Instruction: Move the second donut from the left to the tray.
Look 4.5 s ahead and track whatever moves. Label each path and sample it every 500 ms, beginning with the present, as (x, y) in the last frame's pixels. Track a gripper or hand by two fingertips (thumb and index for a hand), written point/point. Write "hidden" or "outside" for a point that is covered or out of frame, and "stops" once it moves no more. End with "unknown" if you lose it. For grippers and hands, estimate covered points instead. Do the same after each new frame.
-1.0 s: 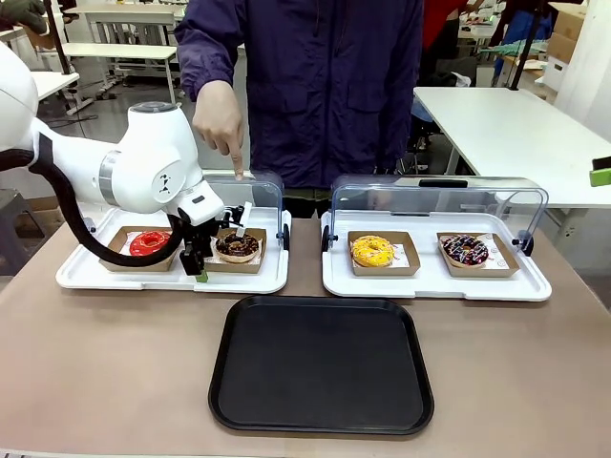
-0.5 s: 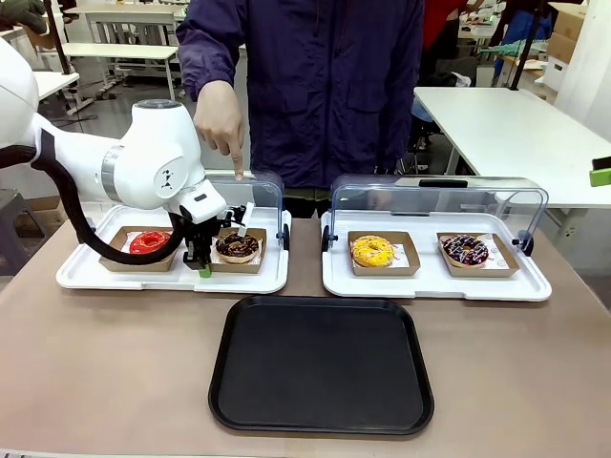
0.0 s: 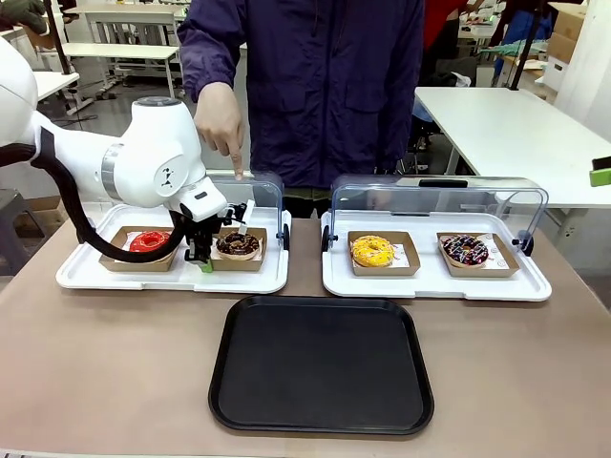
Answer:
chocolate sprinkle donut in paper box: (237, 248) (237, 248) (238, 240) (243, 233) (268, 265) (293, 298) (314, 326) (320, 336) (325, 344) (325, 344)
human hand: (242, 146)/(239, 178) (270, 176)/(264, 189) outside outside outside outside outside outside outside outside
robot's left gripper: (207, 268)/(207, 268) (207, 268)/(207, 268) (208, 256)/(208, 256) (210, 258)/(210, 257) (217, 298)/(217, 298) (252, 328)/(252, 327) (283, 359)/(284, 358) (290, 377)/(290, 376) (288, 390)/(293, 354) (281, 371)/(289, 327)

